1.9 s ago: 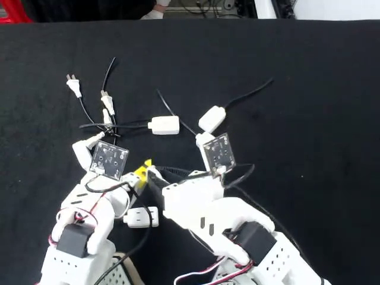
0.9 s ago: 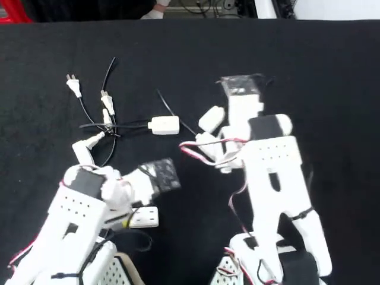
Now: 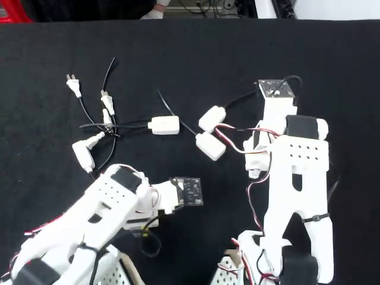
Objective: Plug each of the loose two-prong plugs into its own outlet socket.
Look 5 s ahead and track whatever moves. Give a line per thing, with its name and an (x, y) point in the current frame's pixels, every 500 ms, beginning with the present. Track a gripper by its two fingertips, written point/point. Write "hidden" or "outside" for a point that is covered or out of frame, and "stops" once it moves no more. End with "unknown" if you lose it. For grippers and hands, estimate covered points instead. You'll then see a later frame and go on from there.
white outlet socket with black cord: (141, 217) (142, 214) (150, 200) (151, 196) (151, 195) (151, 195) (152, 195) (154, 196) (153, 197) (156, 196) (156, 196)
left gripper: (144, 234)/(142, 206) (146, 224)/(140, 205) (162, 212)/(145, 192) (137, 182)/(115, 169) (107, 174)/(86, 167) (102, 175)/(84, 168) (102, 176)/(83, 169) (102, 176)/(83, 169) (102, 176)/(83, 169) (104, 178)/(86, 170) (152, 211)/(141, 189)
right gripper: (254, 167)/(262, 167) (254, 167)/(262, 167) (248, 168)/(257, 168) (205, 187)/(213, 183) (168, 194)/(175, 189) (150, 192)/(157, 186) (150, 191)/(157, 185) (151, 192)/(159, 186) (148, 194)/(156, 187) (157, 191)/(170, 180) (243, 167)/(261, 162)

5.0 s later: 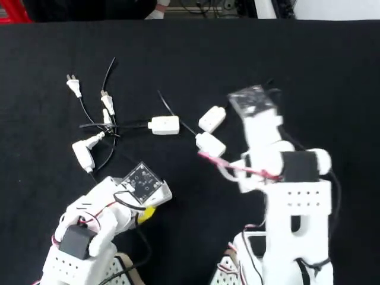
white outlet socket with black cord: (156, 196) (156, 196) hidden hidden hidden hidden (72, 138) stops
white outlet socket with black cord: (164, 125) (164, 125) (164, 125) (164, 125) (164, 125) (164, 125) (165, 126) (166, 129) (165, 138) (159, 141) (155, 146)
white outlet socket with inserted plug: (85, 153) (85, 153) (85, 153) (85, 153) (85, 153) (85, 153) (85, 153) (85, 153) (81, 158) hidden (79, 160)
left gripper: (152, 211)/(141, 189) (162, 208)/(148, 188) (142, 182)/(124, 168) (102, 139)/(81, 135) (105, 134)/(73, 132) (135, 132)/(96, 129) (170, 139)/(143, 129) (165, 140)/(154, 124) (156, 147)/(160, 128) (152, 148)/(149, 133) (125, 182)/(118, 173)

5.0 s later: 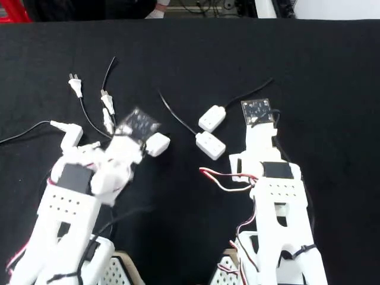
white outlet socket with black cord: (155, 146) (153, 152) (153, 152) (152, 155) (149, 171) (146, 187) (145, 200) (150, 205) (155, 210) (159, 214) (159, 214)
left gripper: (125, 182)/(118, 173) (111, 200)/(100, 191) (139, 177)/(120, 166) (162, 162)/(137, 148) (160, 178)/(137, 164) (158, 193)/(137, 179) (154, 204)/(135, 190) (141, 196)/(121, 185) (128, 189)/(108, 180) (117, 186)/(98, 179) (116, 197)/(102, 187)
right gripper: (240, 166)/(259, 164) (240, 166)/(259, 164) (240, 166)/(259, 164) (240, 166)/(259, 164) (240, 166)/(259, 164) (240, 166)/(259, 164) (237, 165)/(256, 163) (220, 161)/(238, 154) (203, 157)/(219, 145) (187, 151)/(201, 135) (186, 145)/(200, 130)

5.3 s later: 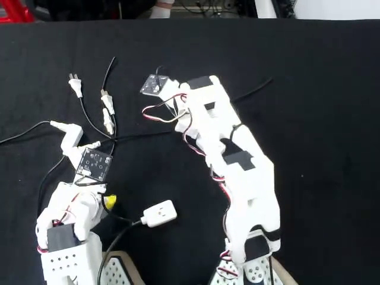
white outlet socket with black cord: (210, 146) (205, 137) (193, 133) (170, 141) (156, 143) hidden hidden hidden (154, 143) hidden hidden
left gripper: (116, 197)/(102, 187) (116, 197)/(102, 187) (116, 198)/(102, 188) (116, 198)/(102, 188) (99, 193)/(85, 185) (40, 196)/(27, 196) (32, 198)/(18, 197) (39, 198)/(25, 195) (46, 198)/(31, 194) stops
right gripper: (200, 148)/(214, 134) (196, 141)/(209, 126) (186, 139)/(197, 124) (165, 148)/(174, 132) (145, 147)/(152, 129) (119, 156)/(126, 140) (110, 148)/(120, 134) (107, 137)/(118, 124) (104, 125)/(117, 113) (100, 129)/(114, 119) (102, 128)/(113, 119)

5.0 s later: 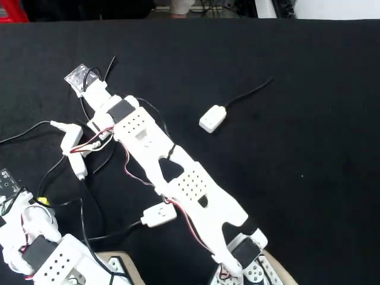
white two-prong plug with black cord: hidden hidden hidden hidden hidden hidden (227, 217) (226, 213) (224, 210) (213, 175) (189, 170)
left gripper: (46, 198)/(31, 194) (46, 198)/(31, 194) (47, 198)/(33, 193) (49, 197)/(34, 192) (50, 197)/(35, 192) (50, 198)/(36, 192) (50, 198)/(36, 192) (50, 198)/(36, 192) (50, 198)/(36, 192) (54, 196)/(39, 190) (64, 194)/(49, 186)
right gripper: (102, 128)/(113, 119) (103, 126)/(112, 119) (105, 113)/(113, 107) (107, 100)/(114, 94) (162, 143)/(170, 137) (212, 195)/(220, 189) (224, 221)/(232, 215) (222, 217)/(230, 211) (220, 213)/(228, 207) (207, 179)/(216, 172) (181, 169)/(192, 162)

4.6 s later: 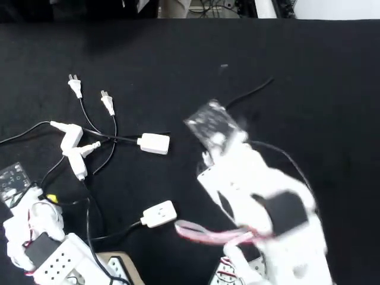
white outlet socket with black cord: (154, 143) (154, 143) (154, 143) (154, 143) (154, 143) (154, 143) (154, 143) hidden (154, 143) (156, 147) (161, 165)
white two-prong plug with black cord: (208, 159) (185, 172) (220, 154) (255, 149) (263, 148) (263, 146) stops
left gripper: (55, 195)/(40, 189) (66, 194)/(52, 185) (100, 186)/(84, 179) (148, 213)/(138, 199) (154, 202)/(146, 186) (148, 182)/(143, 166) (139, 161)/(136, 145) (142, 157)/(142, 140) (153, 154)/(152, 134) (160, 156)/(155, 138) (173, 167)/(157, 156)
right gripper: (201, 163)/(211, 156) (176, 170)/(188, 163) (211, 153)/(224, 150) (250, 150)/(260, 148) (258, 149)/(268, 146) (259, 148)/(269, 145) stops

